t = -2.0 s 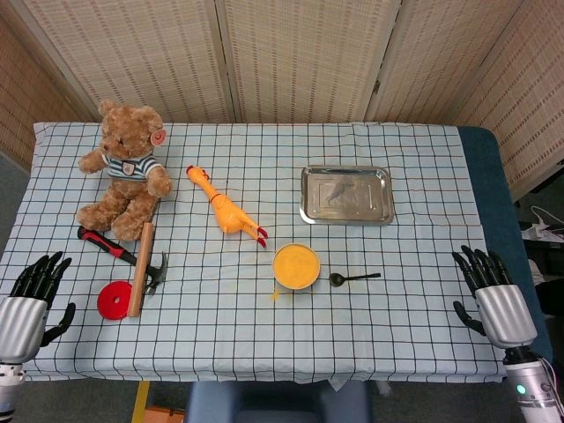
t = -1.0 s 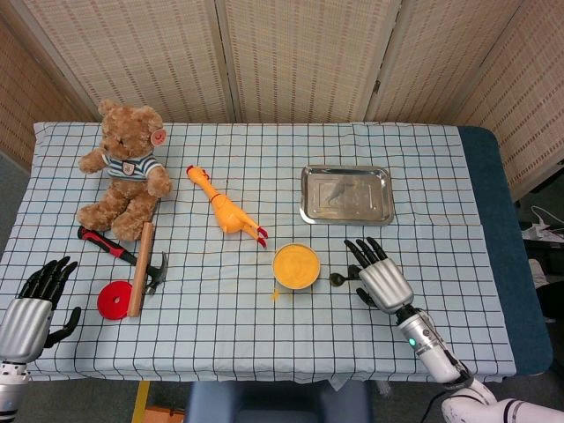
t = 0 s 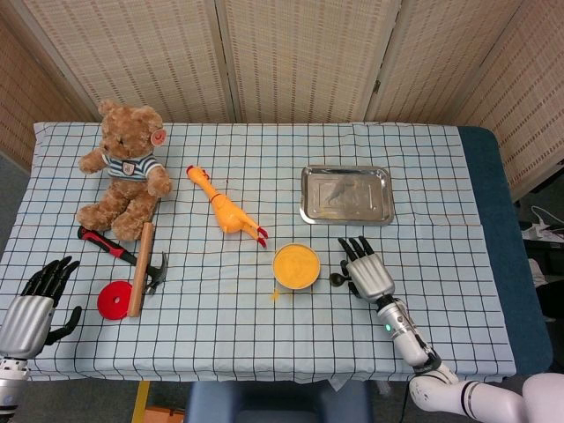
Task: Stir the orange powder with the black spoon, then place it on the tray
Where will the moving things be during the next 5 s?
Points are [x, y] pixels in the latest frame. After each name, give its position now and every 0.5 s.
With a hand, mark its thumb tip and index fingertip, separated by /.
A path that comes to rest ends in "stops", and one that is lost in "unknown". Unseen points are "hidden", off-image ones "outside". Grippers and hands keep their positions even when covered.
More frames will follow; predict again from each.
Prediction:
black spoon: [353, 278] [353, 278] [353, 278] [355, 261] [315, 266] [306, 263] stops
right robot hand: [350, 281]/[345, 270] [348, 281]/[344, 271] [347, 279]/[344, 271] [350, 264]/[347, 256] [309, 268]/[305, 258] [306, 266]/[300, 254] [326, 246]/[320, 234] [323, 246]/[319, 237] [320, 245]/[316, 237] stops

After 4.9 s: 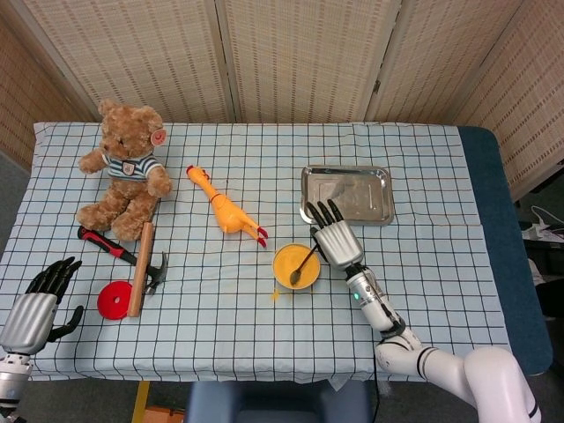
black spoon: [305, 262] [300, 257] [307, 254] [308, 245] [308, 258] [306, 254] [302, 253] [308, 260] [317, 263] [311, 265] [306, 258]
right robot hand: [318, 247]/[315, 238] [319, 248]/[316, 239] [325, 244]/[321, 234] [325, 234]/[319, 225] [322, 247]/[317, 238] [319, 245]/[314, 235] [315, 245]/[310, 235] [320, 251]/[315, 240] [330, 252]/[325, 242] [321, 255]/[315, 244] [318, 249]/[313, 238]

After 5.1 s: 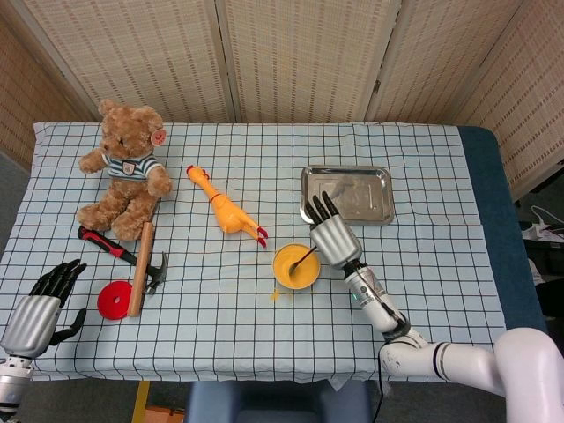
black spoon: [305, 256] [316, 267] [311, 266] [304, 254] [302, 248] [304, 252] [312, 249] [319, 233] [341, 201] stops
right robot hand: [317, 248]/[313, 237] [329, 256]/[323, 246] [321, 256]/[316, 244] [315, 246]/[310, 235] [316, 239]/[311, 229] [318, 244]/[314, 234] [327, 239]/[323, 229] [337, 226]/[333, 215] [361, 201]/[359, 189] [360, 202]/[357, 158] [382, 224]/[374, 185]

